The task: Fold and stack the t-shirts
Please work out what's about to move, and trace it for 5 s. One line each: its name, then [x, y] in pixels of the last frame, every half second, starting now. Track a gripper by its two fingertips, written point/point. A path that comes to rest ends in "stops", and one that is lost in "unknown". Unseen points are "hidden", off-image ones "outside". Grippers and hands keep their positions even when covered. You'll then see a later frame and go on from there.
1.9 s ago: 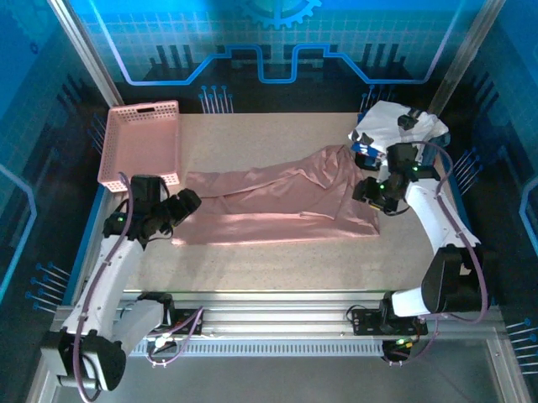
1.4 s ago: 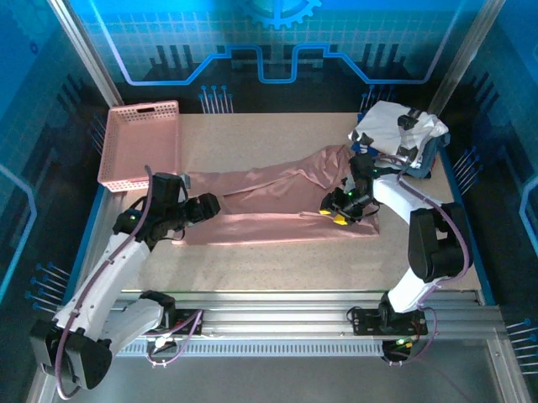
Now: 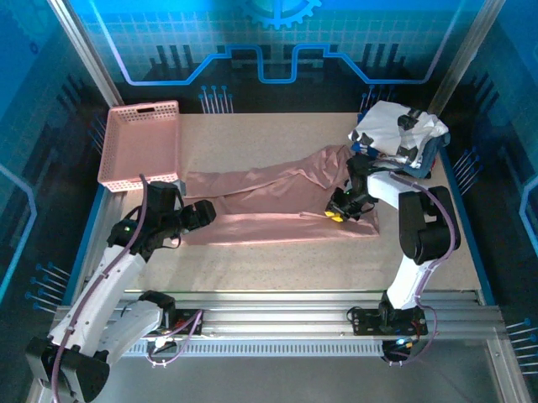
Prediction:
pink t-shirt: [287, 203] [287, 203] [287, 203] [287, 203] [287, 203] [289, 205] [293, 213] [295, 217] stops
robot's left gripper: [189, 219]/[211, 211] [190, 224]/[211, 215] [190, 230]/[211, 222] [189, 235]/[210, 227] [194, 237]/[215, 228] [209, 236]/[225, 227] [202, 252]/[218, 243] [206, 213]/[223, 201] [192, 191]/[209, 177] [196, 191]/[212, 178] [204, 213]/[215, 203]
robot's right gripper: [328, 214]/[332, 217] [324, 198]/[325, 199] [310, 190]/[310, 191] [297, 188]/[306, 192] [330, 178]/[346, 187] [343, 212]/[352, 219] [351, 231]/[363, 239] [352, 181]/[369, 190] [351, 168]/[362, 172] [353, 170]/[361, 172] [353, 170]/[354, 170]

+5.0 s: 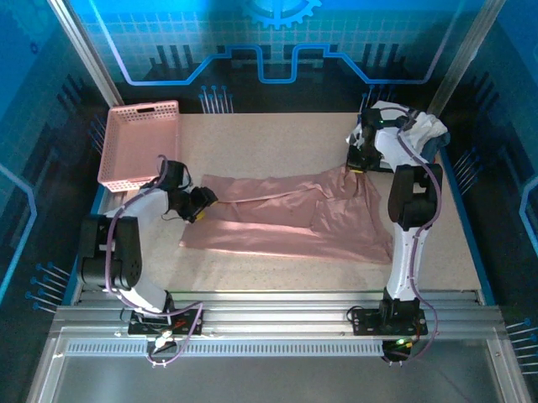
pink t-shirt: [295, 217] [284, 216] [279, 215] stops
robot's left gripper: [204, 213]/[215, 202] [183, 229]/[191, 219] [174, 234]/[187, 218] [166, 210]/[176, 194] [172, 215]/[180, 203] [175, 213]/[181, 203] [178, 207]/[179, 205] [176, 207]/[179, 202] [176, 206]/[179, 201] [177, 205]/[179, 202] [177, 200]/[177, 200]
robot's right gripper: [353, 170]/[354, 170] [341, 148]/[341, 148] [332, 127]/[333, 127] [329, 123]/[329, 124] [329, 128]/[329, 129] stops

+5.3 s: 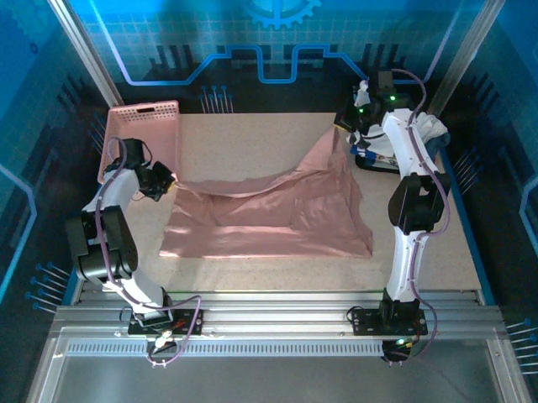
robot's left gripper: [172, 184]/[172, 183] [167, 176]/[167, 176] [164, 171]/[164, 170] [162, 167]/[163, 167] [162, 164]/[162, 164] [161, 163]/[161, 163] [158, 168]/[158, 168] [160, 178]/[160, 177] [159, 187]/[160, 187] [163, 198]/[163, 197] [167, 211]/[167, 211]
robot's right gripper: [334, 124]/[335, 124] [347, 114]/[347, 115] [347, 112]/[347, 112] [344, 102]/[344, 103] [343, 102]/[344, 103] [345, 110]/[346, 110] [347, 122]/[347, 122] [350, 138]/[350, 138] [351, 164]/[351, 164] [351, 195]/[351, 195] [351, 216]/[351, 216]

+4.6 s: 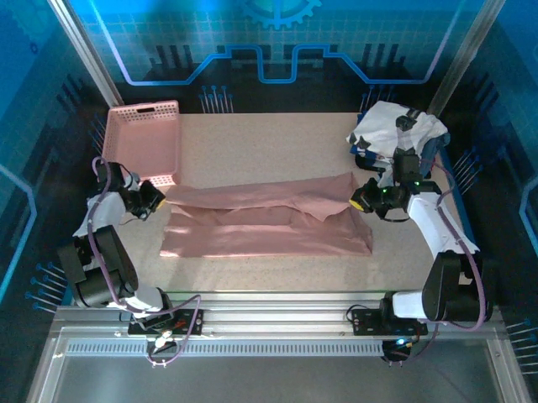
robot's left gripper: [163, 199]/[164, 199] [168, 213]/[168, 212] [163, 219]/[173, 206] [166, 177]/[185, 161] [206, 180]/[231, 175] [213, 189]/[240, 188] [211, 197]/[238, 196] [209, 199]/[236, 198] [206, 201]/[234, 200] stops
robot's right gripper: [351, 200]/[351, 201] [351, 216]/[351, 217] [348, 214]/[358, 224] [348, 182]/[373, 187] [321, 212]/[347, 204] [317, 221]/[339, 211] [315, 224]/[332, 217] [313, 225]/[327, 217] [317, 213]/[324, 210] [321, 201]/[322, 200] [321, 191]/[322, 190]

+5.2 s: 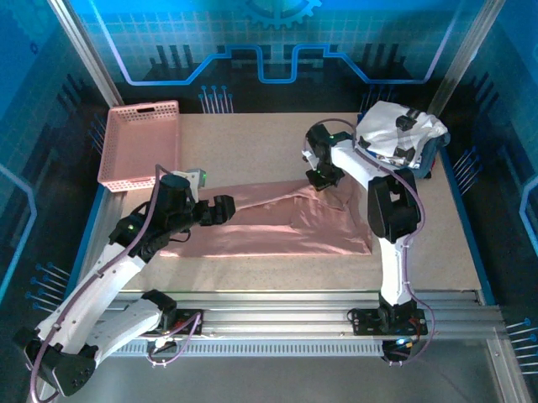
robot's left gripper: [203, 204]/[231, 203] [203, 204]/[231, 203] [201, 208]/[229, 206] [200, 212]/[228, 210] [198, 215]/[226, 213] [198, 216]/[226, 215] stops
robot's right gripper: [320, 188]/[323, 186] [316, 177]/[330, 171] [317, 193]/[331, 187] [304, 212]/[315, 206] [305, 196]/[316, 190] [307, 196]/[318, 190] [313, 196]/[326, 190] [304, 208]/[315, 205] [313, 199]/[324, 196] [317, 201]/[327, 198] [319, 206]/[327, 202]

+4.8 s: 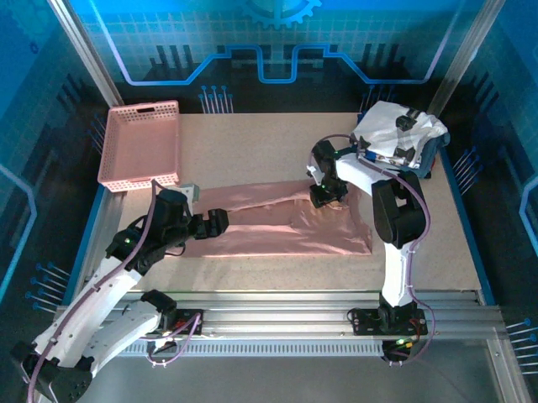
robot's left gripper: [196, 219]/[224, 216] [196, 220]/[224, 217] [197, 220]/[225, 217] [198, 220]/[225, 218] [198, 222]/[226, 219] [204, 222]/[232, 218] [218, 218]/[245, 215] [219, 217]/[245, 214] [218, 218]/[245, 214] [214, 219]/[241, 216] [190, 200]/[218, 191]
robot's right gripper: [318, 205]/[328, 202] [324, 204]/[324, 203] [318, 203]/[319, 203] [301, 216]/[301, 216] [298, 225]/[298, 225] [312, 215]/[323, 215] [328, 221]/[338, 225] [333, 222]/[334, 223] [341, 226]/[341, 226] [342, 226]/[351, 233] [352, 189]/[373, 196]

